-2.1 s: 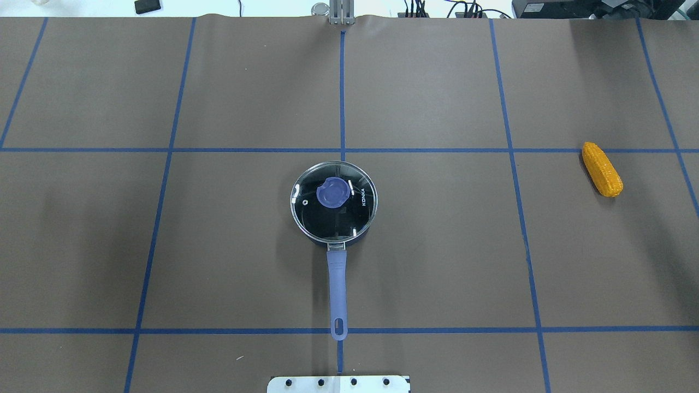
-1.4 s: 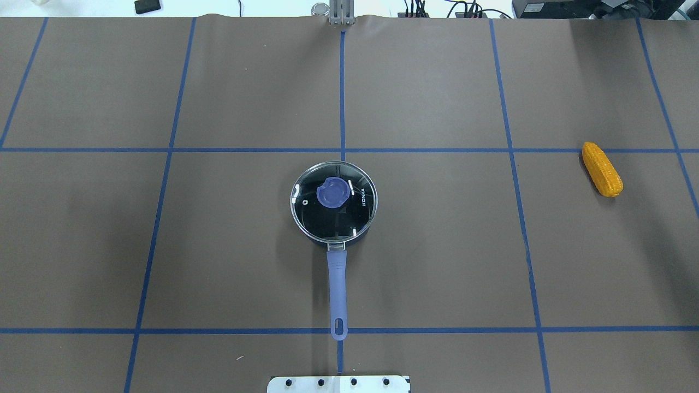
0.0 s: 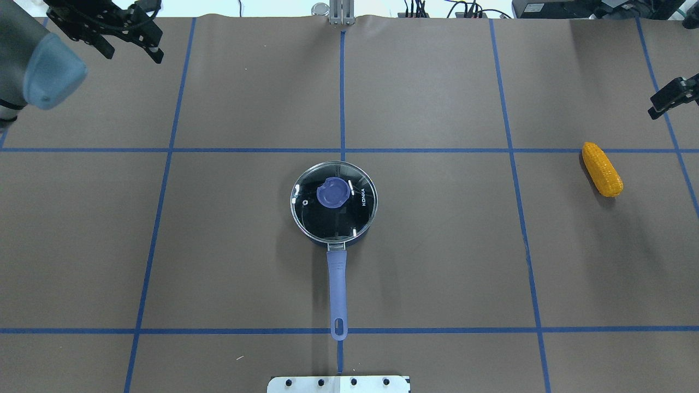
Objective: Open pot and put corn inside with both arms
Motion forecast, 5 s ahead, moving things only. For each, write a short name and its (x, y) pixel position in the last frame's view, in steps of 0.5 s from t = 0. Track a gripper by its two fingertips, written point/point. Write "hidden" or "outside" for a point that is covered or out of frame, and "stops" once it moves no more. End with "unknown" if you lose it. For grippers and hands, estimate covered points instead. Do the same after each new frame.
robot's left gripper: (115, 55)/(160, 60) (184, 88)/(229, 95) (233, 117)/(279, 122) (262, 135)/(308, 142) (287, 162)/(333, 170) (304, 177)/(348, 186) (309, 180)/(353, 190) (310, 187)/(353, 196) (313, 193)/(356, 201) (318, 193)/(355, 201) (319, 193)/(354, 201)
robot's right gripper: (653, 114)/(697, 103) (650, 124)/(692, 114) (624, 140)/(662, 129) (612, 148)/(647, 136) (609, 151)/(643, 139) (608, 154)/(642, 141) (608, 155)/(642, 142) (608, 155)/(642, 143) (600, 162)/(635, 151) stops

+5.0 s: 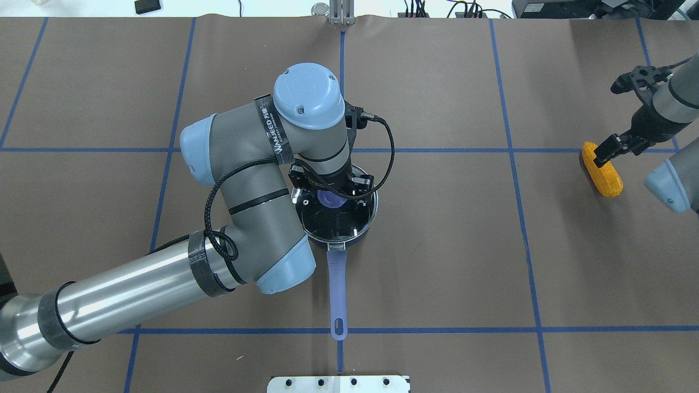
glass lid with blue knob: (334, 202) (335, 201) (336, 199) (335, 186) (329, 169) (319, 161) (310, 152) (293, 141) (267, 131) (235, 126) (187, 130)
yellow corn cob: (602, 169) (602, 169) (602, 169) (602, 169) (602, 169) (602, 169) (602, 169) (602, 169) (597, 167) (582, 157) (532, 143)
robot's left gripper: (319, 193)/(354, 201) (322, 194)/(352, 201) (321, 191)/(351, 197) (319, 176)/(350, 182) (311, 158)/(342, 163) (302, 153)/(333, 159) (292, 141)/(324, 146) (273, 133)/(305, 137) (244, 121)/(275, 126) (215, 115)/(245, 121) (165, 119)/(193, 127)
robot's right gripper: (598, 163)/(633, 152) (598, 164)/(633, 152) (598, 164)/(633, 152) (597, 165)/(631, 152) (596, 170)/(629, 157) (591, 175)/(625, 162) (591, 177)/(623, 163) (590, 176)/(617, 166) (591, 177)/(604, 172) (577, 168)/(590, 162) (523, 151)/(539, 144)

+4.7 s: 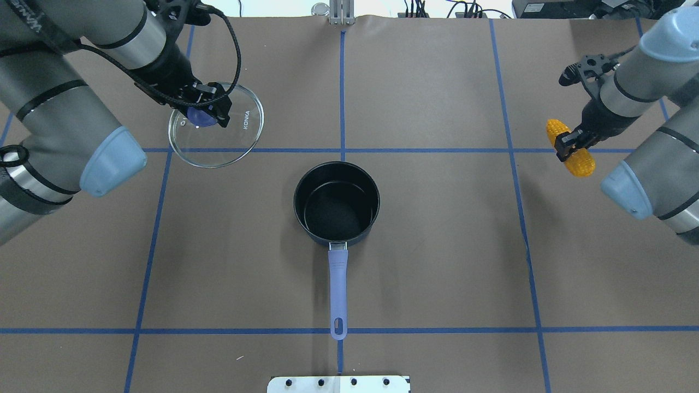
glass lid with blue knob: (216, 124) (165, 133) (112, 142) (99, 152) (85, 162) (71, 172) (66, 182) (75, 186) (78, 187) (82, 187) (86, 187)
yellow corn cob: (570, 148) (501, 143) (419, 155) (393, 173) (367, 192) (347, 206) stops
robot's left gripper: (194, 115)/(224, 122) (145, 122)/(172, 132) (93, 130)/(119, 142) (67, 145)/(91, 158) (61, 151)/(85, 164) (51, 162)/(74, 174) (46, 172)/(69, 183) (57, 177)/(78, 188) (59, 178)/(80, 188) (62, 176)/(84, 187) (60, 173)/(89, 187)
robot's right gripper: (560, 158)/(575, 152) (489, 152)/(505, 146) (409, 164)/(427, 160) (352, 184)/(370, 179) (337, 197)/(355, 191) (321, 193)/(362, 178) (318, 172)/(362, 158) (323, 169)/(367, 155) (326, 170)/(370, 156) (331, 169)/(374, 155) (336, 167)/(378, 153)

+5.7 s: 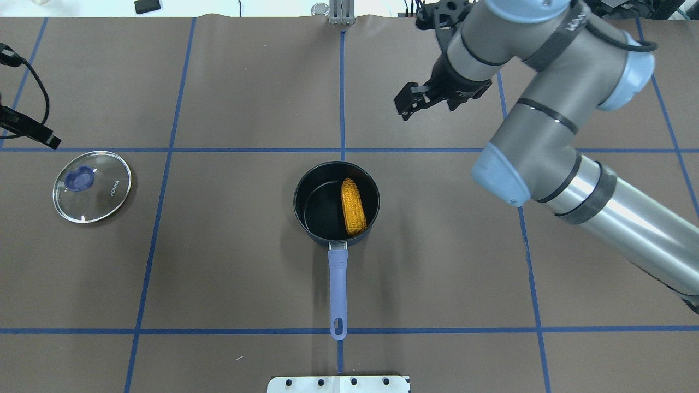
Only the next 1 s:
robot's left gripper: (23, 132)/(57, 146) outside outside
robot's right gripper: (401, 120)/(443, 110) (528, 101)/(571, 92) (671, 103)/outside

